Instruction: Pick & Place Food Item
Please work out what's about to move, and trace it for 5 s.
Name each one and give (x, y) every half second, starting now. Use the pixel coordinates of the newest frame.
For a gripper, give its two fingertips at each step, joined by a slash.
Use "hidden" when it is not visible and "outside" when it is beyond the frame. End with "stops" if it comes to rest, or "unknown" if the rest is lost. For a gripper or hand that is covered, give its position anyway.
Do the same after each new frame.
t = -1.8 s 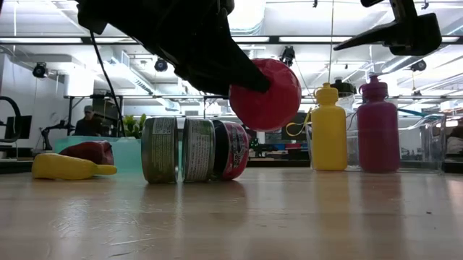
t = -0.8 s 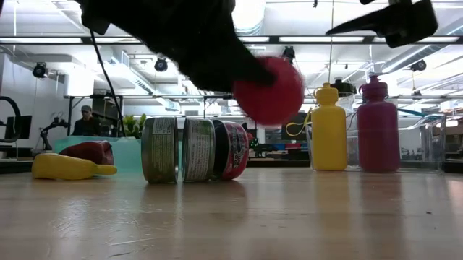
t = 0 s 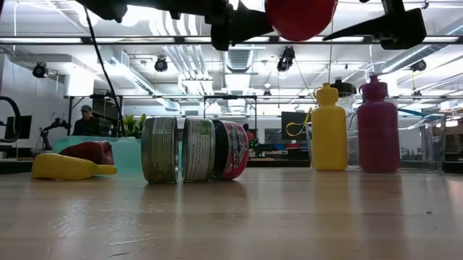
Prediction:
robot's left gripper: (287, 19)/outside (288, 17)/outside (287, 16)/outside (287, 17)/outside (287, 18)/outside (287, 19)/outside (286, 21)/outside (284, 30)/outside (285, 29)/outside (285, 29)/outside (277, 47)/(296, 13)
robot's right gripper: outside/(324, 40) outside/(303, 41) outside/(299, 39) outside/(299, 37) outside/(299, 37) outside/(299, 36) outside/(299, 36) outside/(299, 37) outside/(298, 31) stops

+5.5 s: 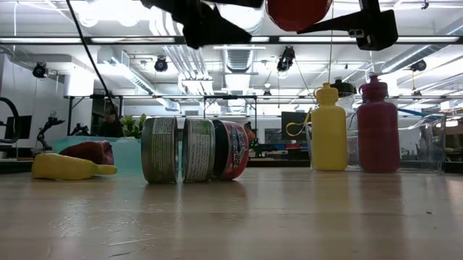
robot's left gripper: (252, 37)/(261, 3) (245, 9)/outside (243, 16)/outside stops
robot's right gripper: outside/(298, 31) outside outside outside outside outside outside outside outside outside outside

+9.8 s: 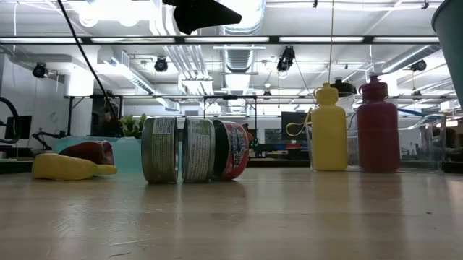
robot's left gripper: (242, 18)/outside (242, 19)/outside (242, 19)/outside (242, 19)/outside (242, 19)/outside (242, 19)/outside (241, 19)/outside (242, 19)/outside (242, 19)/outside (236, 25)/outside (144, 55)/(132, 18)

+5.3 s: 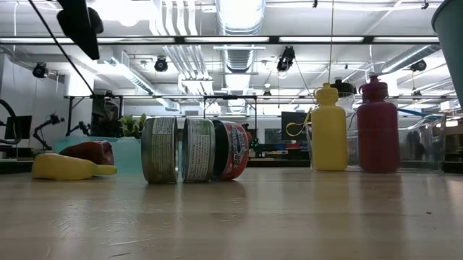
yellow squash: (71, 167) (71, 167) (71, 167) (71, 167) (71, 167) (71, 167) (70, 167) (60, 167) (54, 168) stops
robot's left gripper: (99, 61)/(91, 31) (96, 65)/(95, 56) (91, 98)/(73, 89) (101, 128)/(84, 124) (105, 146)/(94, 145) (102, 155)/(93, 156) (100, 156)/(95, 157) (99, 158)/(99, 157) (116, 136)/(118, 131) (173, 68)/(175, 50) outside

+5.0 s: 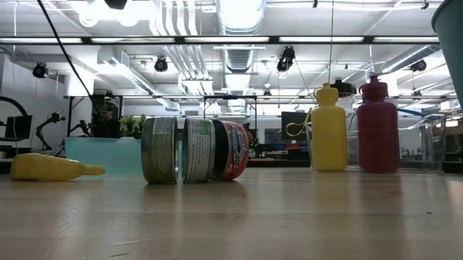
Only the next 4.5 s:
robot's left gripper: outside outside outside outside outside outside outside (190, 20)/outside (104, 67)/(99, 51) (62, 119)/(62, 115)

